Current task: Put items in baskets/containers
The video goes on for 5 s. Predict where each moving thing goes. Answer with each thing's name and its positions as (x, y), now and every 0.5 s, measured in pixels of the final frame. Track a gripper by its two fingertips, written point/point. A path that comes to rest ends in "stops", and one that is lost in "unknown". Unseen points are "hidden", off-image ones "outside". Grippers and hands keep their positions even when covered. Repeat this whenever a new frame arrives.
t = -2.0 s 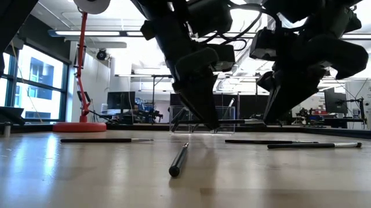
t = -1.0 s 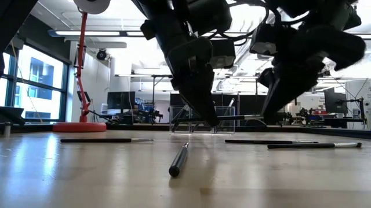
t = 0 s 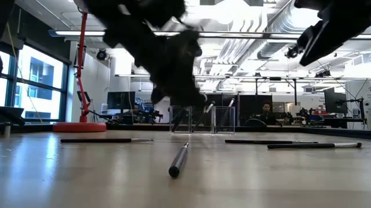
slim black makeup brush: (197, 104) (185, 61) (197, 58) (211, 71) (209, 81) (209, 94) (210, 107) stops
robot's left gripper: (204, 108)/(205, 108) (177, 59)/(177, 58) (204, 51)/(205, 51) (217, 76)/(217, 75) (214, 82)/(214, 81) (216, 90)/(216, 90) (216, 91)/(216, 89) (219, 70)/(219, 68) (216, 47)/(217, 44) (204, 52)/(206, 49) (140, 99)/(142, 94)
robot's right gripper: (309, 58)/(303, 63) (297, 69)/(296, 70) (274, 96)/(274, 97) (269, 96)/(269, 97) (269, 96)/(269, 96) (268, 96)/(269, 96) (268, 95)/(268, 96) (268, 95)/(269, 96) (272, 98)/(272, 98) (278, 98)/(278, 99) (266, 88)/(266, 88)

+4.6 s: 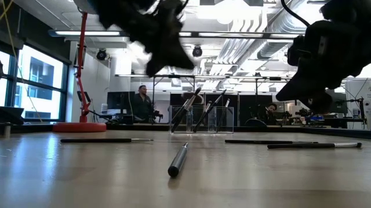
round-headed makeup brush: (186, 109) (186, 109) (186, 109) (186, 109) (185, 110) (184, 109) (179, 110) stops
robot's left gripper: (194, 68)/(196, 64) (132, 105)/(133, 101) (114, 109)/(115, 105) (108, 106)/(109, 101) (108, 105)/(109, 101) (109, 105)/(109, 101) (109, 105)/(109, 101) (109, 105)/(110, 101) (118, 99)/(118, 95) (141, 78)/(141, 75) (152, 66)/(153, 64)
robot's right gripper: (278, 97)/(278, 97) (247, 83)/(247, 83) (197, 90)/(197, 90) (191, 87)/(191, 87) (189, 85)/(189, 85) (201, 99)/(201, 99) (183, 89)/(183, 89) (193, 81)/(193, 81) (228, 71)/(228, 71) (269, 78)/(269, 78) (294, 85)/(294, 85)

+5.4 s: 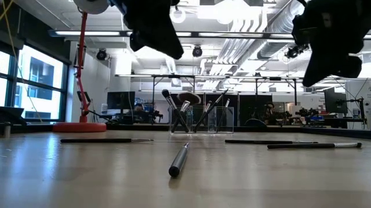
black and silver makeup brush: (271, 142) (271, 142) (271, 142) (271, 142) (271, 142) (271, 142) (270, 142) (259, 142) (251, 142) (248, 142) (246, 142)
black and silver makeup brush: (314, 146) (314, 146) (314, 146) (314, 146) (310, 145) (307, 144) (305, 144) (319, 146) (327, 146) stops
thin black makeup brush: hidden hidden hidden (369, 155) (346, 149) (332, 145) (331, 144) (329, 144) (326, 143) (322, 143) (318, 142)
robot's left gripper: (181, 57)/(183, 54) (153, 72)/(154, 70) (120, 72)/(118, 69) (104, 74)/(100, 71) (107, 72)/(103, 70) (119, 68)/(115, 66) (118, 70)/(114, 68) (114, 72)/(111, 70) (120, 74)/(117, 72) (130, 69)/(128, 67) (141, 66)/(141, 63)
robot's right gripper: (306, 85)/(306, 85) (344, 90)/(344, 90) outside outside outside (369, 136)/(369, 136) (362, 145)/(362, 145) (315, 138)/(316, 138) (266, 138)/(266, 138) (266, 110)/(266, 110) (273, 114)/(275, 115)

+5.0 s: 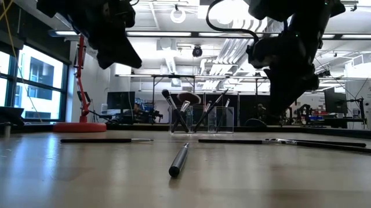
robot's right gripper: (273, 114)/(275, 115) (279, 117)/(282, 119) (281, 127)/(284, 128) (292, 139)/(295, 140) (293, 146)/(294, 146) (289, 134)/(289, 134) (286, 127)/(286, 127) (282, 127)/(282, 127) (280, 127)/(284, 128) (287, 147)/(289, 147) (282, 150)/(282, 150)

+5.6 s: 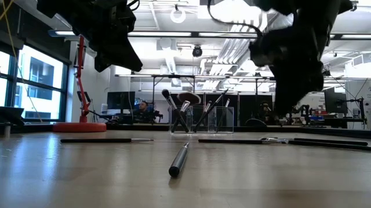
black and silver makeup brush: (246, 142) (246, 142) (246, 142) (236, 143) (225, 145) (220, 147) stops
black and silver makeup brush: (323, 144) (323, 144) (323, 144) (286, 143) (251, 142) (251, 142) (251, 143) (249, 143) (247, 142) (244, 142) (234, 142)
robot's left gripper: (141, 69)/(142, 66) (141, 69)/(142, 66) (140, 70)/(141, 67) (141, 69)/(142, 66) (151, 70)/(151, 67) (178, 107)/(178, 106) (196, 123)/(196, 123) (204, 138)/(201, 142) (201, 141)/(199, 142) (198, 143)/(198, 143) (187, 141)/(187, 141)
robot's right gripper: (276, 114)/(277, 115) (293, 136)/(298, 137) (296, 144)/(298, 145) (259, 149)/(260, 149) (236, 141)/(236, 141) (236, 140)/(236, 140) (236, 139)/(236, 140) (232, 136)/(232, 136) (229, 134)/(229, 134) (229, 132)/(229, 132) (226, 98)/(228, 101)

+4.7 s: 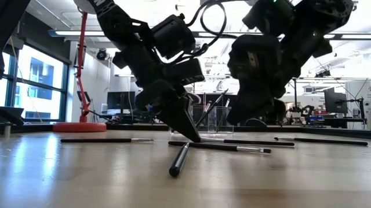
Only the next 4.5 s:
black and silver makeup brush: (243, 142) (228, 141) (227, 132) (225, 129) (218, 131) (217, 129) (228, 118) (233, 114) (238, 112) (239, 111)
robot's left gripper: (195, 144)/(195, 144) (182, 142)/(182, 142) (189, 124)/(189, 124) (183, 121)/(183, 121) (173, 124)/(173, 124) (176, 120)/(176, 120) (187, 112)/(187, 112) (189, 110)/(189, 110) (196, 105)/(196, 105) (196, 105)/(196, 105)
robot's right gripper: (229, 120)/(229, 120) (223, 94)/(225, 99) (233, 114)/(233, 114) (223, 125)/(221, 121) (227, 118)/(226, 114) (236, 108)/(233, 102) (225, 116)/(221, 108) (230, 120)/(227, 114) (226, 117)/(226, 116) (227, 117)/(227, 117)

